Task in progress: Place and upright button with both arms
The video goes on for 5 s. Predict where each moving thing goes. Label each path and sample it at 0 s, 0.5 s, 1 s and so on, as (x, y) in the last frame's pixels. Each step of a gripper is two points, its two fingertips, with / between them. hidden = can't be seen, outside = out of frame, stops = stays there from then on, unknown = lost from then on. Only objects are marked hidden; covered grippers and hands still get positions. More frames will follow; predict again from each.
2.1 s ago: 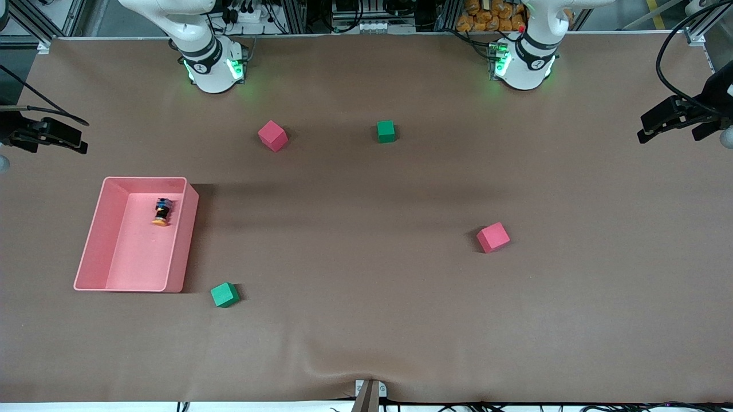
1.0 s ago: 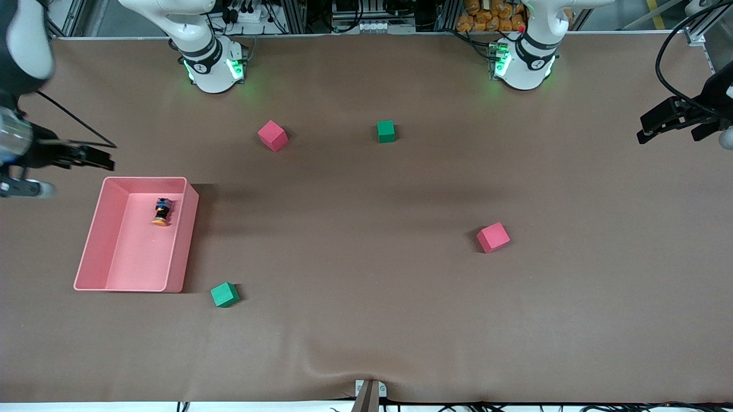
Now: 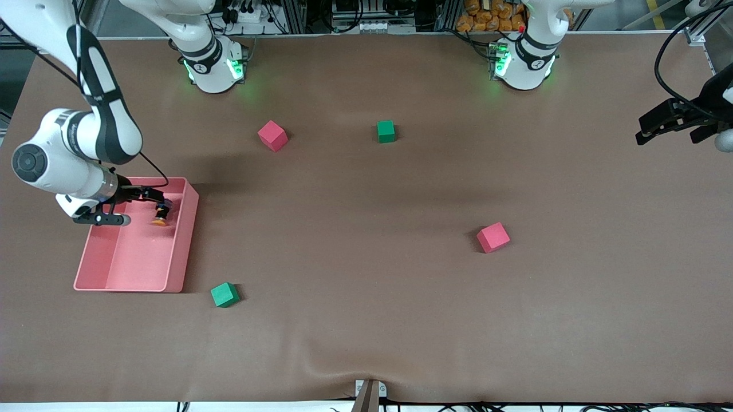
black button with orange cap: (161, 212) (161, 212) (161, 212) (161, 212) (159, 212) (150, 212) (171, 221) (217, 235) (264, 248) (352, 231) (388, 229)
robot's right gripper: (131, 199)/(160, 200) (137, 207)/(166, 208) (143, 211)/(171, 212) (146, 211)/(174, 212) (149, 212)/(170, 213) (152, 215)/(162, 215) (125, 216)/(137, 216) (179, 237)/(190, 234) (259, 251)/(271, 248) (345, 235)/(356, 233) (377, 237)/(388, 235)

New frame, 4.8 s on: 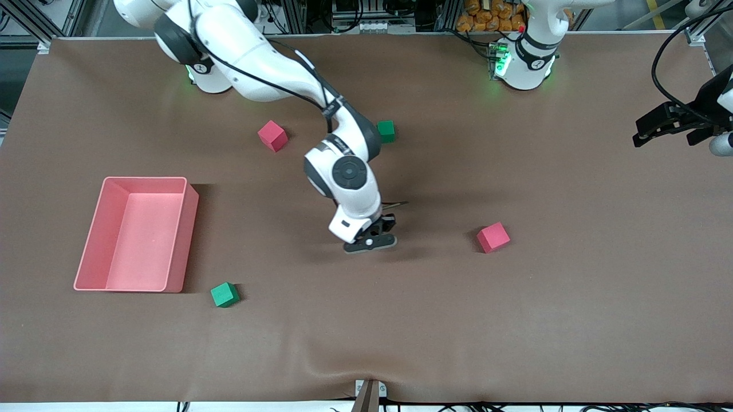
robot's left gripper: (637, 143)/(688, 141) (637, 143)/(687, 141) (636, 144)/(686, 141) (615, 155)/(663, 154) (544, 186)/(587, 183) (469, 208)/(508, 203) (434, 221)/(470, 216) (411, 231)/(444, 223) (377, 233)/(408, 226) stops
robot's right gripper: (366, 237)/(377, 235) (382, 230)/(397, 228) (354, 242)/(386, 239) (291, 258)/(324, 254) (216, 260)/(252, 252) (152, 260)/(187, 249) (110, 257)/(146, 249) (103, 255)/(137, 247) (100, 247)/(133, 237) (112, 237)/(146, 229) (102, 221)/(137, 216)

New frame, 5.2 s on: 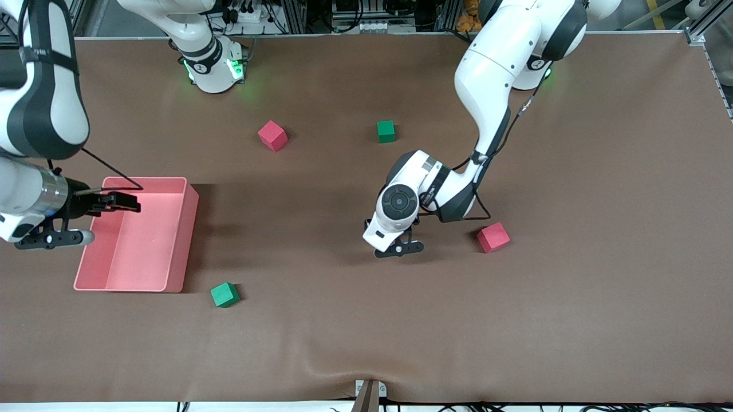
black button with orange cap: hidden hidden hidden hidden hidden (373, 199) (378, 192) (384, 187) (387, 188) stops
robot's left gripper: (375, 229)/(404, 225) (379, 230)/(402, 226) (385, 230)/(397, 228) (382, 232)/(393, 231) (368, 225)/(379, 222) (360, 205)/(370, 200) (375, 198)/(383, 190) (383, 193)/(390, 186) (385, 196)/(392, 189) stops
robot's right gripper: (101, 212)/(137, 208) (83, 196)/(123, 193) (66, 166)/(108, 169) (50, 156)/(94, 160) (44, 152)/(90, 152) (46, 156)/(91, 155) (44, 156)/(90, 159) (48, 156)/(93, 159) stops

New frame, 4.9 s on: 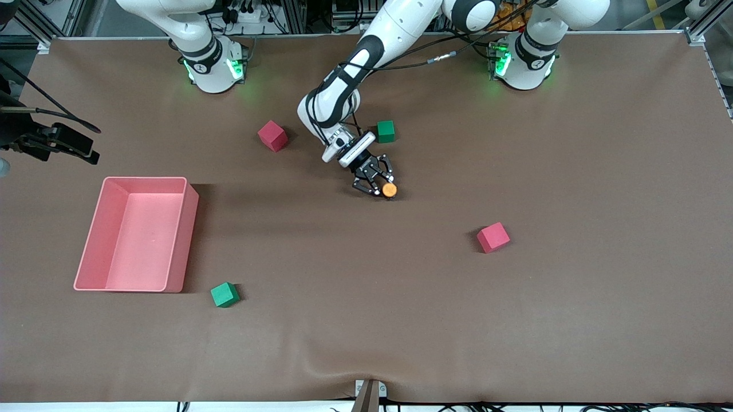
robot's left gripper: (388, 199)/(396, 190) (384, 200)/(397, 188) (378, 186)/(393, 170) (368, 173)/(386, 157) (392, 185)/(419, 172) (464, 215)/(496, 205) (506, 229)/(547, 218) (563, 211)/(611, 199) (606, 195)/(653, 185) (627, 160)/(675, 149) (645, 99)/(696, 89)

